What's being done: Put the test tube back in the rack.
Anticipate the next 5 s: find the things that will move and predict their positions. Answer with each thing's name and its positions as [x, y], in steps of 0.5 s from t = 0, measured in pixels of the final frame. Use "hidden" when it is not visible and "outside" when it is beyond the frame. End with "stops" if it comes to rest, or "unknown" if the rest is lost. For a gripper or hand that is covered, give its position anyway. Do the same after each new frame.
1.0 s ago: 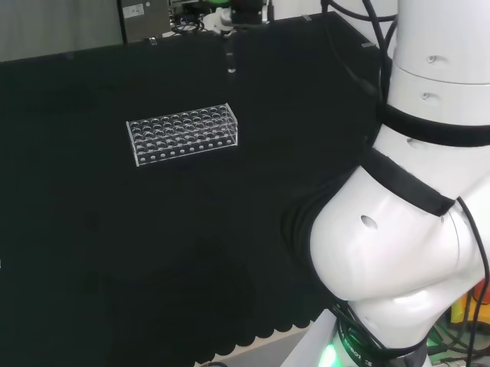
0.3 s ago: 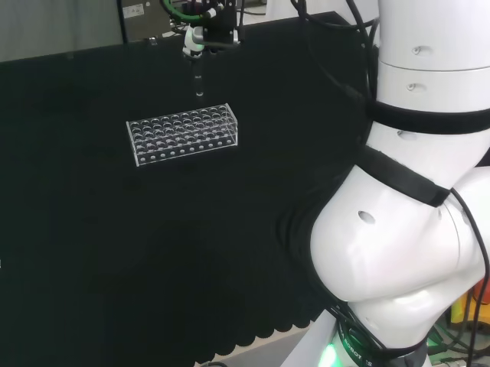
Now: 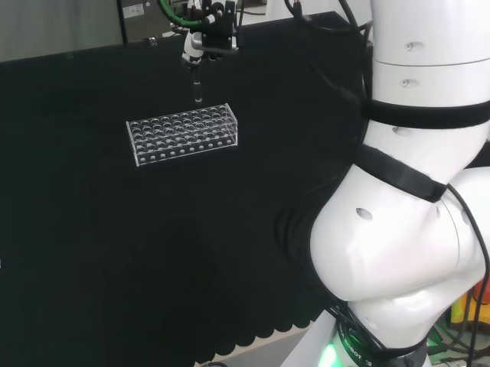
clear test tube: [196, 75] [192, 80] [185, 88] [184, 95] [186, 100] [186, 106] [186, 111] [187, 115] stops
robot's hand: [199, 62] [195, 68] [188, 77] [188, 84] [190, 86] [190, 93] [189, 101] [191, 111] [191, 113] [185, 96] [189, 76]

